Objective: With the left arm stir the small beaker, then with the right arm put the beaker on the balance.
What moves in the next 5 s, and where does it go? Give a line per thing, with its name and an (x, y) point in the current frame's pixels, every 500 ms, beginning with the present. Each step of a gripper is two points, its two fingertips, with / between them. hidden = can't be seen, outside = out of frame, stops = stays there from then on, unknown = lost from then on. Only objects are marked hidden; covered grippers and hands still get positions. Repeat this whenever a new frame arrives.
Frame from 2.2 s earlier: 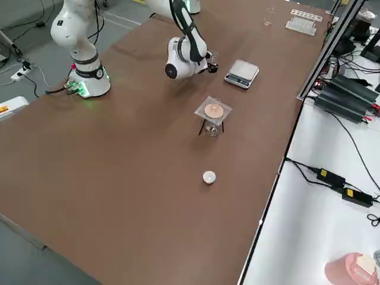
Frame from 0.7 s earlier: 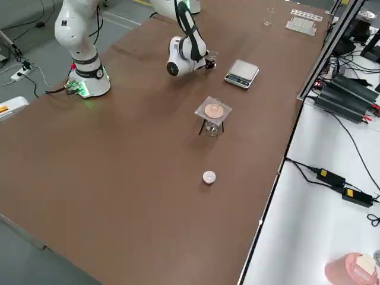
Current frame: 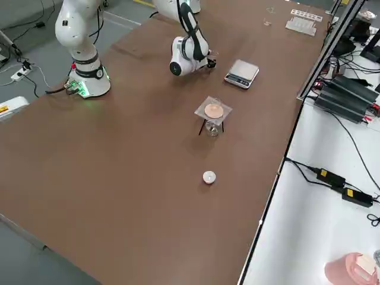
small clear glass beaker: (211, 60) (212, 60) (212, 61) (213, 61) (213, 61) (222, 59) (231, 57) (240, 55) (244, 59) (247, 64) (250, 68)
robot's right gripper: (214, 61)/(202, 54) (214, 61)/(203, 54) (217, 61)/(205, 54) (216, 61)/(209, 56) (217, 61)/(210, 57) (224, 56)/(217, 51) (235, 51)/(228, 46) (244, 55)/(237, 50) (249, 62)/(242, 56) (253, 66)/(247, 60) (253, 70)/(247, 64)

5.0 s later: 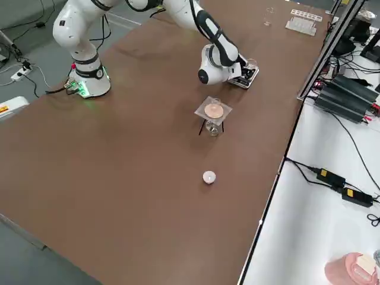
robot's right gripper: (253, 70)/(247, 64) (253, 70)/(246, 64) (254, 72)/(244, 62) (252, 74)/(243, 64) (252, 72)/(242, 61) (251, 67)/(242, 55) (252, 60)/(244, 49) (255, 53)/(248, 40) (250, 46)/(247, 30) (238, 44)/(241, 28) (233, 51)/(238, 38)

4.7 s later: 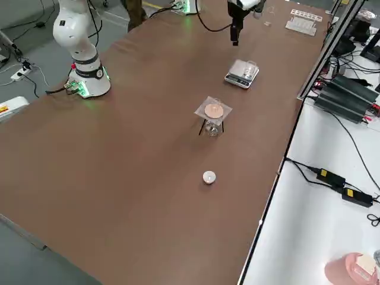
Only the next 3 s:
robot's right gripper: (235, 44)/(240, 29) (231, 54)/(236, 40) (223, 49)/(229, 35) (214, 58)/(222, 44) (200, 56)/(210, 42) (191, 46)/(202, 33) (194, 45)/(204, 34)

